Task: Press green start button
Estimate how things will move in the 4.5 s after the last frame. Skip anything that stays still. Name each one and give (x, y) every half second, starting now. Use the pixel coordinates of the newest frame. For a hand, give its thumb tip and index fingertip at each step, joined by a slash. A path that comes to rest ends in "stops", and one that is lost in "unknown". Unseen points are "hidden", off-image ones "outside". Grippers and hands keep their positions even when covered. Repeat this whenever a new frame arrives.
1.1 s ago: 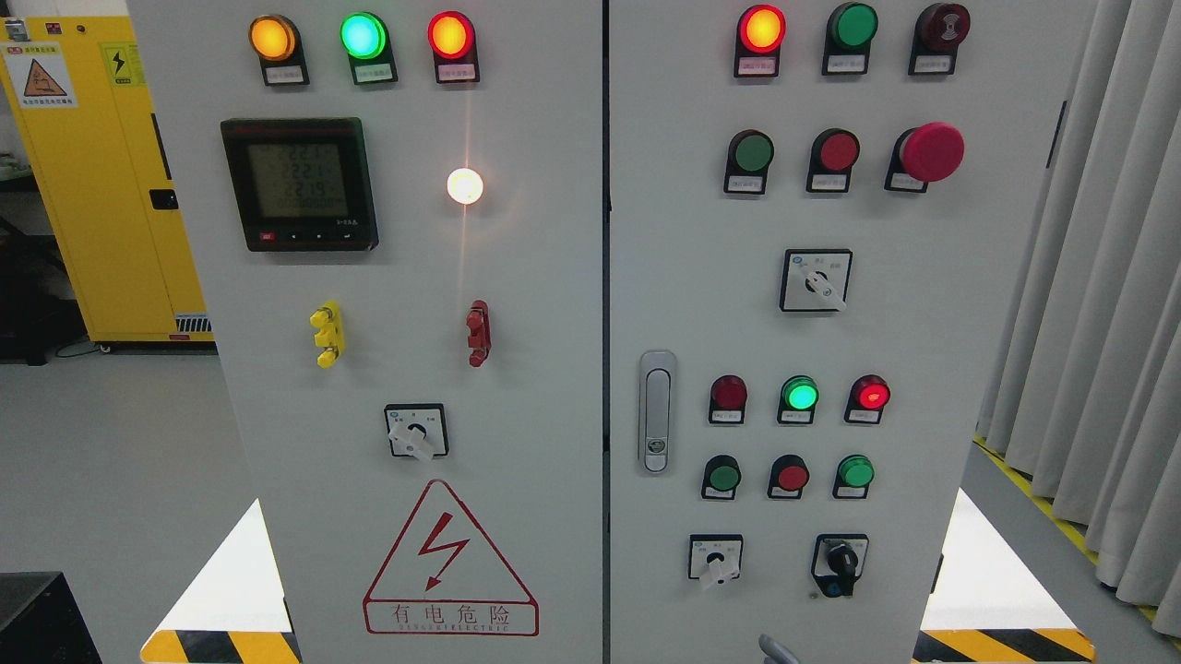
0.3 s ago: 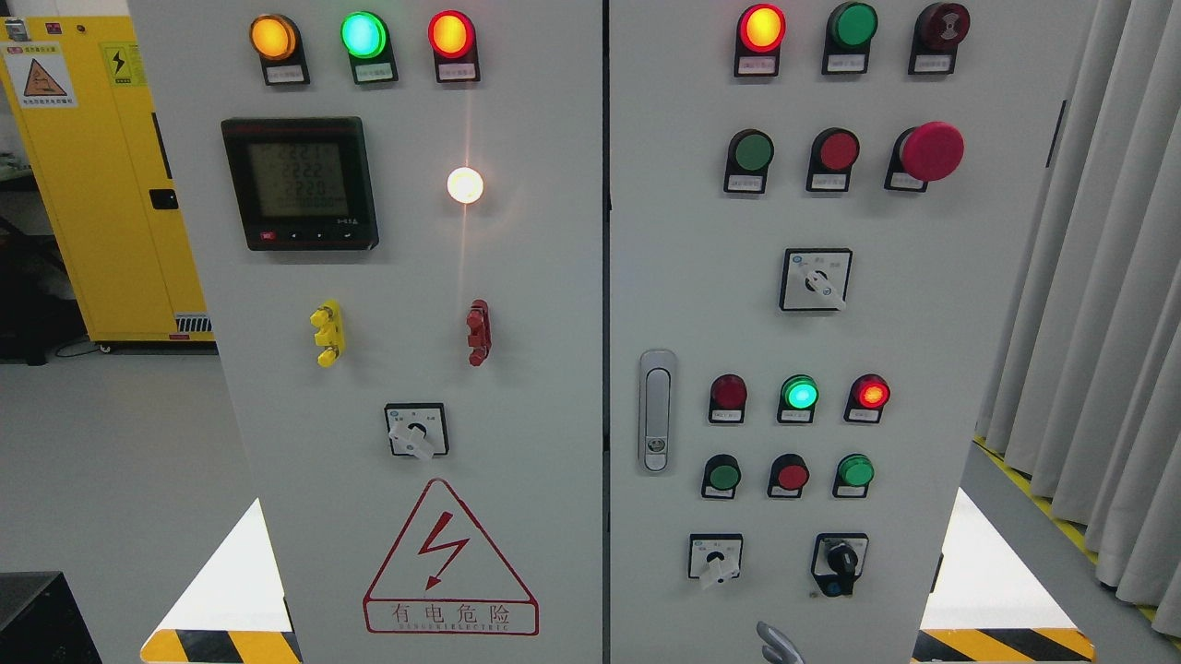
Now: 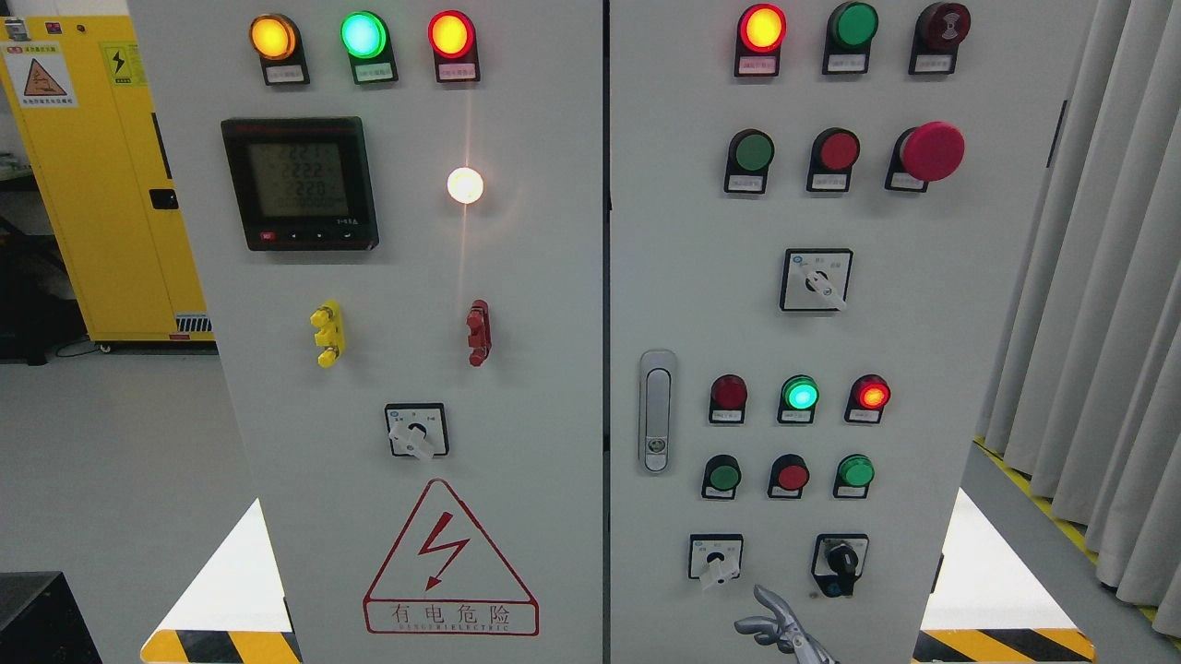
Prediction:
grey robot hand: (747, 662)/(757, 588) (729, 649)/(740, 546) (725, 597)/(722, 503) (724, 578)/(719, 490) (724, 568)/(718, 485) (726, 561)/(716, 483) (730, 562)/(718, 483) (734, 568)/(720, 485) (755, 600)/(762, 514) (752, 615)/(773, 521)

